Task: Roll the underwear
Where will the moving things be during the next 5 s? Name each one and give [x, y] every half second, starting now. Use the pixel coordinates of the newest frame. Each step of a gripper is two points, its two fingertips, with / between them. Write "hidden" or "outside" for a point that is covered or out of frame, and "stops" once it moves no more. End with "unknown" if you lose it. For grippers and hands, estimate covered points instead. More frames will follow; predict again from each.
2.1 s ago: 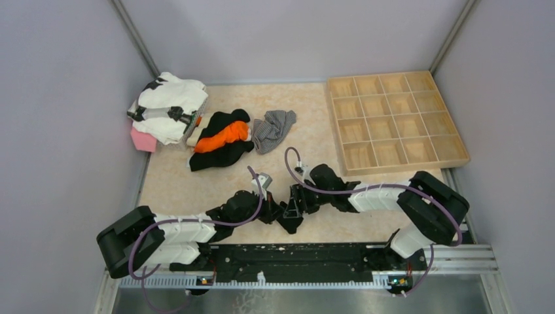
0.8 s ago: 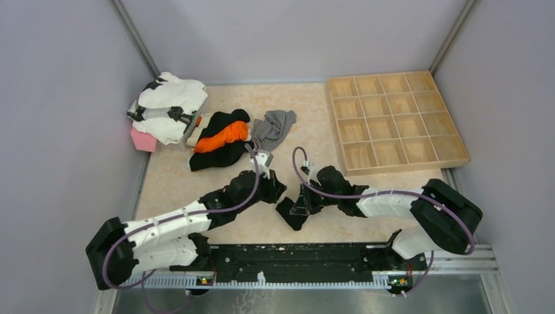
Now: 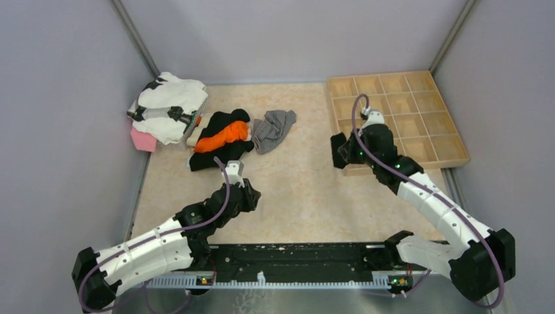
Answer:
black rolled underwear: [339, 150] [353, 109] [352, 90] [343, 85] stops
robot's right gripper: [342, 149]/[343, 149] [363, 112]/[364, 112] [351, 82]/[353, 82] [341, 84]/[342, 83] [340, 79]/[341, 79] [341, 84]/[341, 84] [341, 86]/[342, 85] [340, 87]/[345, 80] [340, 88]/[347, 79] stops

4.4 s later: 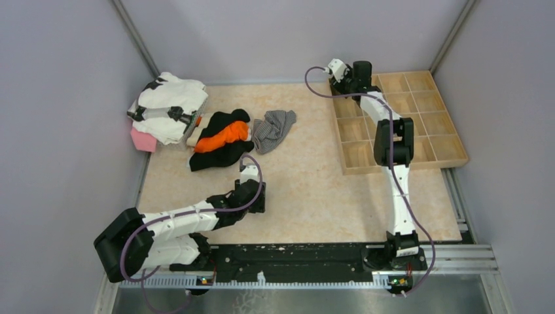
grey striped underwear: [273, 130] [273, 130] [273, 130] [273, 130] [273, 130] [273, 130] [273, 130] [274, 132] [277, 161] [283, 181] [285, 186]
robot's left gripper: [250, 198]/[264, 200] [250, 199]/[263, 200] [249, 198]/[262, 200] [247, 193]/[261, 194] [239, 169]/[256, 167] [216, 168]/[237, 165] [208, 171]/[231, 167] [207, 171]/[230, 167] [211, 173]/[233, 169] [233, 192]/[251, 188] [248, 204]/[262, 200]
robot's right gripper: [340, 90]/[347, 81] [340, 92]/[349, 80] [339, 85]/[349, 74] [342, 67]/[357, 61] [328, 121]/[341, 122] [280, 161]/[293, 156] [251, 141]/[262, 139] [257, 144]/[262, 142] [275, 164]/[275, 164] [302, 213]/[315, 209] [287, 190]/[302, 188]

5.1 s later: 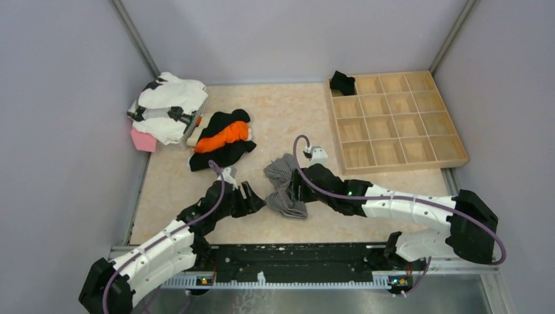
grey striped underwear: [285, 186] [285, 186] [286, 186] [286, 186] [286, 186] [286, 187] [287, 185] [294, 177] [299, 155] [290, 155] [294, 177]
robot's left gripper: [251, 206]/[264, 202] [258, 205]/[267, 202] [260, 204]/[268, 201] [261, 205]/[268, 202] [263, 205]/[269, 203] [268, 201]/[268, 201] [253, 173]/[253, 173] [243, 160]/[243, 160] [254, 113]/[254, 113] [250, 186]/[250, 186] [249, 202]/[249, 202]
robot's right gripper: [287, 190]/[301, 188] [275, 189]/[289, 186] [273, 193]/[285, 189] [278, 193]/[287, 189] [285, 189]/[285, 189] [292, 188]/[293, 188] [321, 176]/[322, 176] [333, 169]/[334, 169] [334, 113]/[334, 113] [331, 190]/[331, 190] [331, 205]/[332, 205]

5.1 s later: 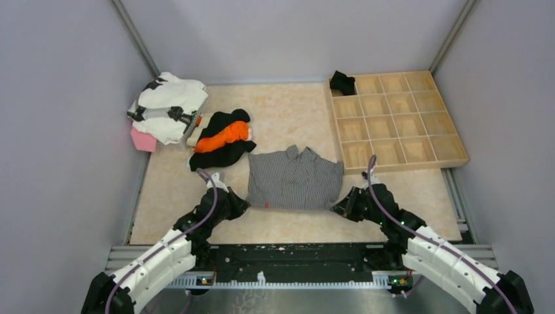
robot's left gripper: [247, 203]/[247, 203] [230, 204]/[240, 199] [228, 187]/[248, 181] [254, 193]/[274, 194] [266, 196]/[285, 201] [294, 201]/[313, 212] [316, 216]/[329, 227] [310, 220]/[320, 229] [311, 220]/[321, 228] [318, 225]/[318, 225] [322, 231]/[322, 231]
robot's right gripper: [332, 208]/[333, 208] [336, 205]/[343, 208] [342, 184]/[352, 189] [339, 175]/[344, 178] [339, 174]/[340, 175] [342, 180]/[342, 180] [344, 184]/[344, 184] [344, 185]/[344, 185] [344, 185]/[344, 185] [343, 185]/[343, 185] [346, 177]/[346, 177]

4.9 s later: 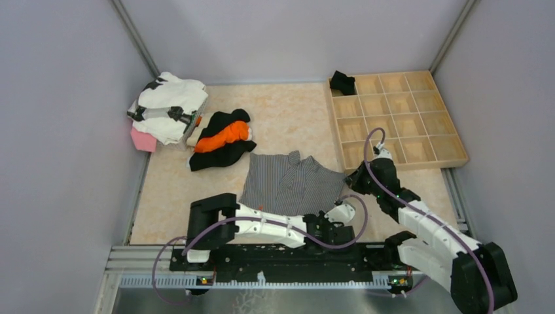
grey striped underwear: [293, 186] [307, 189] [303, 192] [296, 193] [289, 198] [287, 201] stops
robot's left gripper: [319, 230]/[319, 230] [339, 231]/[339, 231] [321, 217]/[321, 217] [298, 215]/[298, 215] [273, 220]/[273, 220] [261, 221]/[261, 221] [257, 222]/[257, 222] [246, 225]/[253, 223] [242, 220]/[261, 218] [244, 222]/[263, 221] [250, 223]/[263, 224]
robot's right gripper: [345, 179]/[345, 179] [356, 172]/[356, 172] [339, 167]/[339, 167] [305, 155]/[305, 155] [284, 161]/[284, 161] [278, 165]/[278, 165] [272, 167]/[272, 167] [265, 166]/[269, 165] [279, 168]/[284, 167] [286, 177]/[291, 176] [286, 177]/[291, 176]

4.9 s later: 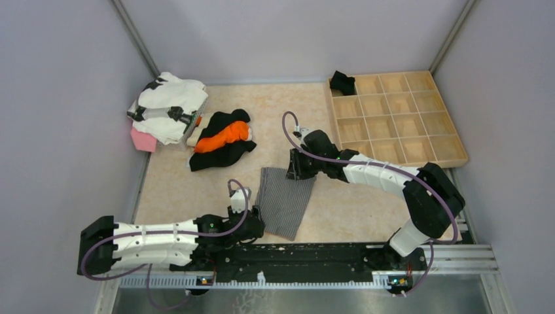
grey striped underwear: [285, 201] [285, 201] [286, 202] [286, 202] [286, 202] [286, 202] [286, 202] [287, 200] [294, 190] [298, 192] [302, 194]
robot's left gripper: [250, 223]/[263, 224] [252, 224]/[260, 224] [257, 224]/[257, 224] [260, 224]/[260, 224] [262, 224]/[262, 224] [262, 224]/[262, 224] [262, 224]/[262, 224] [262, 220]/[262, 220] [271, 216]/[271, 216] [280, 219]/[280, 219] [294, 218]/[294, 218]
robot's right gripper: [286, 177]/[291, 176] [286, 177]/[291, 176] [273, 175]/[279, 173] [258, 175]/[266, 172] [260, 177]/[270, 173] [257, 176]/[266, 172] [262, 177]/[267, 175] [266, 172]/[266, 172] [276, 157]/[276, 157] [292, 160]/[292, 160] [299, 162]/[300, 162]

